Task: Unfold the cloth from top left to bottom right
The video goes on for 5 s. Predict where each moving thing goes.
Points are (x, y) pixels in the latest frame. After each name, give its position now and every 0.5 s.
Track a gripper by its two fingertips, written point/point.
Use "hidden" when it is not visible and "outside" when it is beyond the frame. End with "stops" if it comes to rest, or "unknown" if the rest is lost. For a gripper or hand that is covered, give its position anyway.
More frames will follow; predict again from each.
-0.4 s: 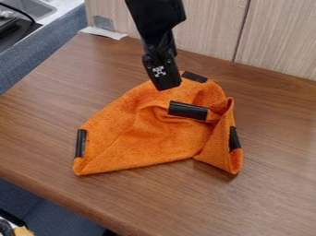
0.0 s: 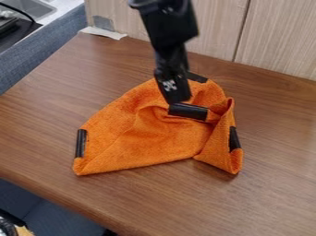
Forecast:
orange cloth with black tape tabs: (161, 127) (161, 127) (161, 127) (161, 127) (161, 127) (160, 129) (159, 135) (156, 146) (153, 155) stops
black robot gripper: (180, 101)/(178, 74) (185, 111)/(183, 87) (190, 122)/(189, 100) (192, 125)/(191, 109) (192, 123)/(192, 116) (190, 125)/(189, 117) (177, 159)/(176, 151) (154, 214)/(155, 206) outside outside (177, 209)/(175, 179)

